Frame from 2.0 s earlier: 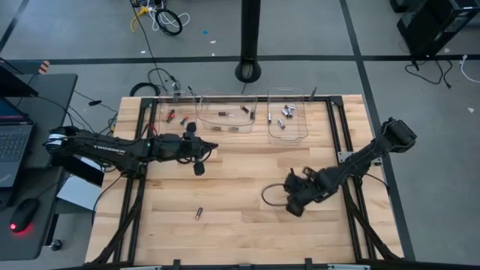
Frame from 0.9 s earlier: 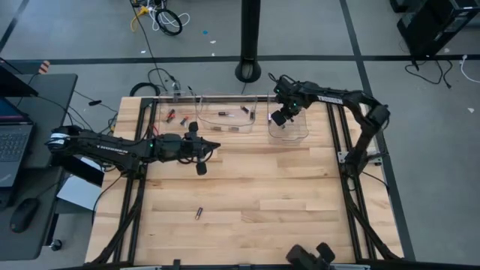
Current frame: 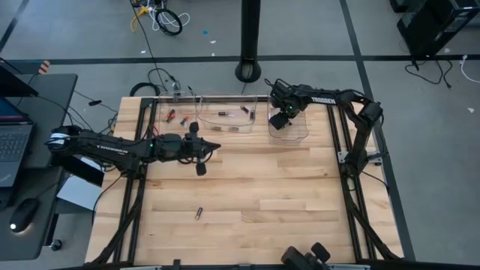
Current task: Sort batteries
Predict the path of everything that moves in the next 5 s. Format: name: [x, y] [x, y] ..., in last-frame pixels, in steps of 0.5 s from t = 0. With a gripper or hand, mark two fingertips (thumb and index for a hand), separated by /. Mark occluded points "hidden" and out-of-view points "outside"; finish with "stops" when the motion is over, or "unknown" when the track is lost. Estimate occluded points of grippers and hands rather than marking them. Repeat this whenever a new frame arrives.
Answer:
robot's left gripper: [220, 145]/[221, 145] [214, 164]/[214, 164] [197, 190]/[197, 191] [198, 205]/[200, 208] [198, 206]/[203, 212] [198, 210]/[204, 215] [197, 207]/[199, 210] [205, 182]/[206, 183] [220, 125]/[221, 127] [225, 113]/[226, 114] [224, 112]/[225, 114]
robot's right gripper: [282, 121]/[286, 118] [290, 117]/[291, 116] [291, 142]/[292, 142] [289, 151]/[289, 150] [289, 150]/[289, 149] [289, 150]/[289, 149] [289, 150]/[289, 149] [289, 150]/[289, 150] [289, 150]/[289, 150] [283, 143]/[283, 143] [280, 139]/[280, 139]

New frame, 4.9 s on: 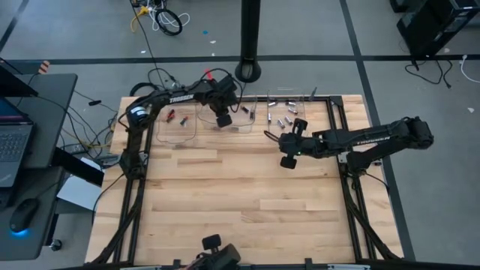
human hand: outside [193, 268]/[201, 255] [191, 268]/[200, 254] [195, 267]/[205, 251] [206, 268]/[215, 260] outside outside outside outside outside outside
robot's left gripper: [224, 111]/[225, 112] [223, 113]/[223, 115] [221, 115]/[222, 117] [224, 112]/[225, 117] [237, 109]/[237, 113] [241, 109]/[241, 109] [216, 117]/[216, 118] [195, 121]/[195, 122] [187, 127]/[188, 127] [181, 132]/[181, 132] [182, 136]/[182, 136]
robot's right gripper: [280, 140]/[280, 140] [279, 135]/[279, 134] [277, 132]/[277, 132] [276, 131]/[276, 130] [276, 131]/[276, 131] [266, 144]/[266, 143] [275, 146]/[275, 146] [287, 149]/[287, 149] [295, 149]/[295, 149] stops

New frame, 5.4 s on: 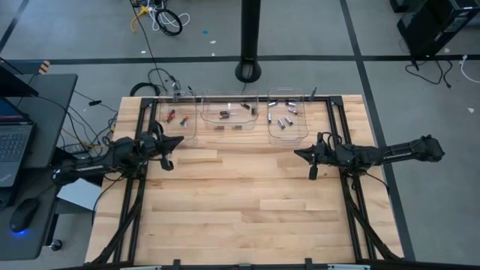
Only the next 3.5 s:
human hand: outside outside outside outside outside outside [34, 230]/[13, 213] [32, 223]/[25, 204]

